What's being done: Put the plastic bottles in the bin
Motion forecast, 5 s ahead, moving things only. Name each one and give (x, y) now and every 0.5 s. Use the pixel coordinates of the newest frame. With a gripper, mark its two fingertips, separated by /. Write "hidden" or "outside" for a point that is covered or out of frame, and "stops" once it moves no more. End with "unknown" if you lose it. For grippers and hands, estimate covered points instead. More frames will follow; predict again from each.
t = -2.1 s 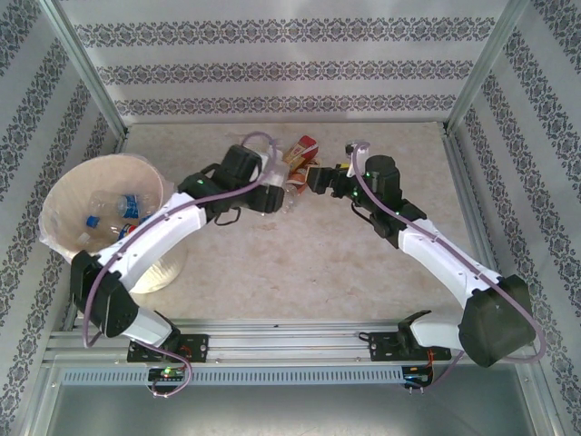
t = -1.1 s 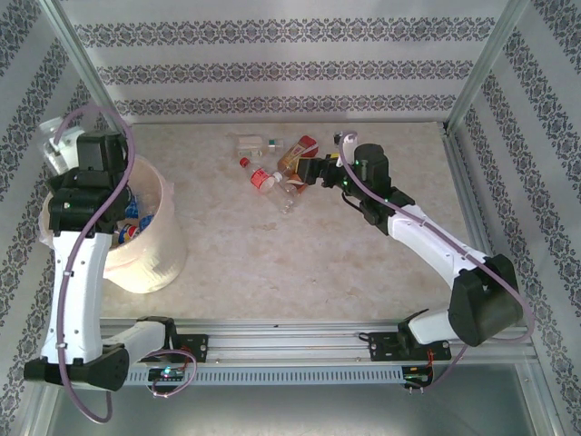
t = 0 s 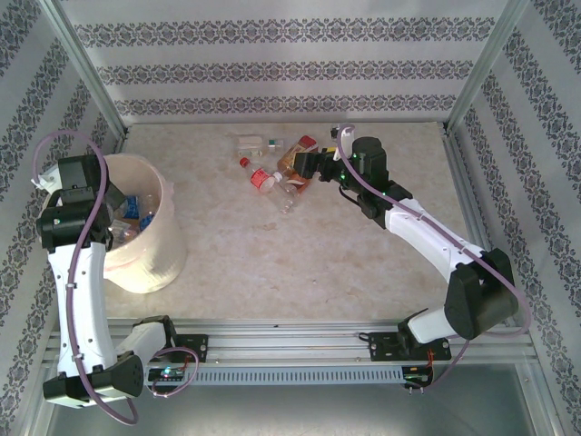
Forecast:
cola bottle with red cap: (269, 185) (269, 185) (269, 185) (269, 185) (265, 180) (267, 155) (258, 147) (247, 144) (236, 141) (181, 141) (117, 162)
robot's left gripper: (59, 218)/(93, 187) (140, 170)/(174, 151) (212, 151)/(243, 140) (202, 154)/(233, 139) (203, 159)/(233, 142) (214, 160)/(241, 144) (242, 138)/(262, 127) (254, 130)/(267, 121) (235, 121)/(248, 113) (167, 117)/(188, 109) (81, 142)/(107, 129)
robot's right gripper: (297, 150)/(323, 148) (311, 143)/(337, 149) (303, 164)/(328, 174) (271, 193)/(297, 191) (267, 207)/(286, 202) (270, 190)/(287, 186) (266, 175)/(281, 171) (266, 182)/(279, 176) (275, 178)/(297, 164) (323, 152)/(354, 154) (325, 154)/(355, 160)

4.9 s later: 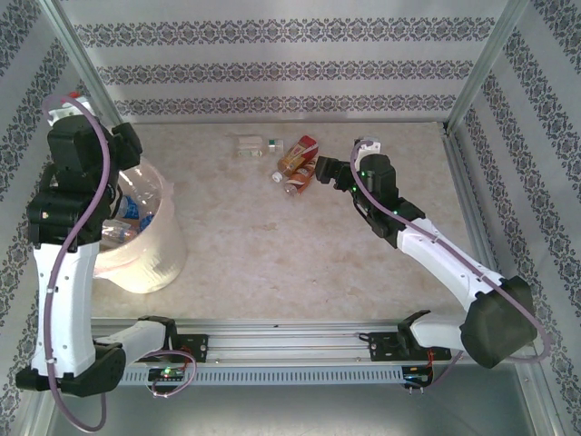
cola bottle with red cap: (115, 155) (123, 186) (135, 195) (135, 195) (126, 202) (122, 205) stops
robot's left gripper: (88, 136)/(115, 123) (96, 163)/(121, 151) (111, 172)/(146, 155) (118, 162)/(152, 143) (108, 176)/(140, 151) (106, 190)/(136, 163) (107, 194)/(135, 166) (124, 173)/(148, 146) (157, 160)/(177, 141) (161, 161)/(180, 141) (200, 153)/(223, 139)
robot's right gripper: (325, 154)/(355, 159) (327, 155)/(357, 161) (328, 156)/(358, 162) (326, 159)/(355, 166) (322, 158)/(351, 166) (320, 160)/(349, 167) (320, 160)/(349, 167) (311, 151)/(339, 162) (287, 167)/(310, 178) (294, 173)/(311, 182) (305, 178)/(319, 183)

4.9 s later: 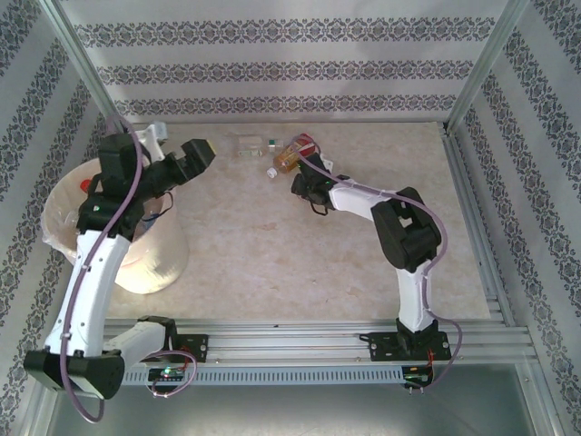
brown coffee bottle: hidden (334, 158) (312, 154) (297, 155) (281, 157) (258, 155) (214, 153) (133, 154) (129, 183) (133, 195) (133, 195)
robot's left gripper: (186, 156)/(209, 141) (247, 144)/(272, 135) (285, 140)/(307, 133) (287, 134)/(303, 129) (286, 136)/(296, 133) (260, 130)/(270, 126) (208, 123)/(220, 118) (107, 122)/(124, 114) (93, 160)/(112, 144) (105, 159)/(131, 133) (118, 164)/(143, 138)
robot's right gripper: (301, 181)/(315, 187) (322, 168)/(337, 173) (309, 168)/(321, 167) (283, 172)/(293, 168) (280, 179)/(295, 172) (308, 161)/(332, 154) (334, 153)/(361, 160) (328, 152)/(353, 162) stops

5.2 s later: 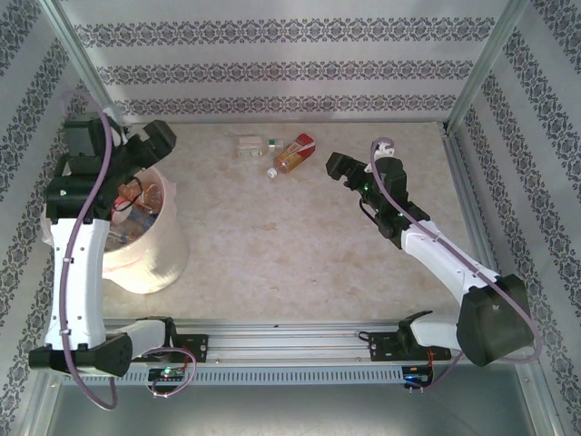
tea bottle with red and gold label: (293, 154) (293, 154) (293, 154) (293, 154) (291, 156) (279, 148) (225, 136) (123, 142) (88, 189) (97, 217) (100, 223)
robot's left gripper: (131, 148)/(161, 125) (222, 121)/(259, 117) (262, 135)/(292, 143) (271, 144)/(298, 154) (278, 153)/(294, 159) (267, 150)/(286, 154) (227, 133)/(250, 132) (117, 143)/(144, 133) (61, 206)/(86, 188) (60, 207)/(98, 177) (94, 183)/(126, 157)
robot's right gripper: (336, 151)/(361, 162) (363, 153)/(387, 167) (385, 165)/(410, 182) (390, 174)/(418, 189) (392, 173)/(421, 187) (365, 169)/(394, 178) (335, 154)/(364, 161) (332, 150)/(361, 157) (330, 150)/(358, 158) (330, 150)/(358, 158) (333, 155)/(362, 163)

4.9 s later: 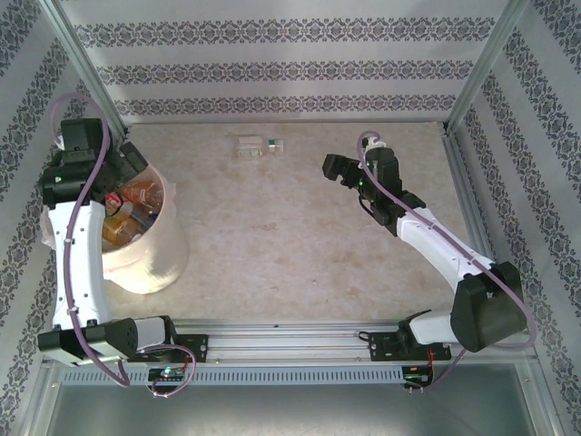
clear plastic bottle: (100, 229) hidden hidden hidden (91, 218) stops
cola bottle with red cap: (119, 206) (109, 218) (108, 215) (113, 203) (117, 190) stops
brown coffee bottle: (134, 193) (123, 205) (123, 203) hidden hidden hidden hidden (131, 181) stops
tea bottle with red and gold label: (102, 221) (92, 231) (91, 229) (94, 214) (98, 200) stops
cream bin with plastic liner: (116, 223) (104, 235) (105, 233) (109, 220) (113, 207) stops
robot's left gripper: (92, 180)/(125, 154) (89, 187)/(119, 159) (112, 172)/(139, 147) (117, 142)/(143, 118) (179, 107)/(215, 91) (238, 130)/(267, 114) (250, 135)/(274, 118) (252, 131)/(275, 116) (245, 158)/(270, 147) (236, 153)/(261, 138) (239, 147)/(263, 133)
robot's right gripper: (332, 154)/(361, 163) (334, 154)/(363, 163) (335, 155)/(363, 165) (342, 158)/(370, 167) (350, 158)/(379, 168) (364, 164)/(393, 175) (368, 169)/(398, 180) (367, 172)/(396, 182) (364, 173)/(392, 184) (359, 172)/(387, 183) (359, 172)/(387, 183)

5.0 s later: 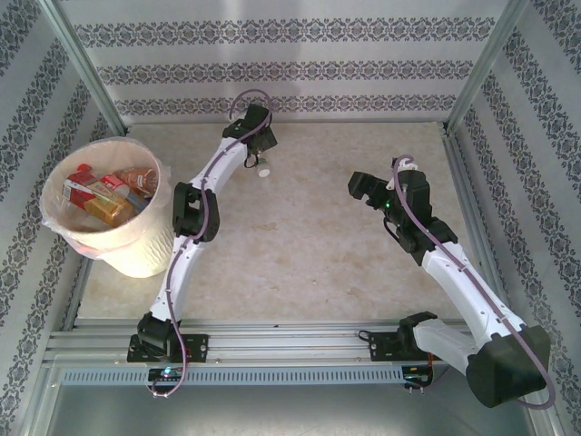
tea bottle with red and gold label: (98, 200) (98, 200) (98, 200) (98, 200) (98, 200) (98, 201) (98, 201) (95, 205) (90, 211) stops
clear bottle with green neck band: (258, 152) (259, 153) (257, 131) (200, 134) (152, 139) (143, 156) (134, 172) (131, 179) (132, 181) hidden (133, 182)
robot's left gripper: (239, 147)/(263, 134) (242, 152)/(260, 147) (246, 121)/(264, 118) (212, 113)/(233, 108) (128, 132)/(147, 118) (95, 171)/(119, 140) (103, 143)/(131, 113) (95, 164)/(116, 132) (101, 143)/(124, 112) (179, 107)/(215, 96) (221, 158)/(255, 163)
robot's right gripper: (359, 172)/(387, 183) (358, 172)/(386, 183) (355, 171)/(383, 182) (350, 164)/(378, 175) (343, 162)/(370, 173) (339, 157)/(365, 167) (338, 157)/(365, 167) (338, 157)/(365, 167) (339, 158)/(366, 168) (347, 156)/(374, 167) (394, 176)/(426, 187)

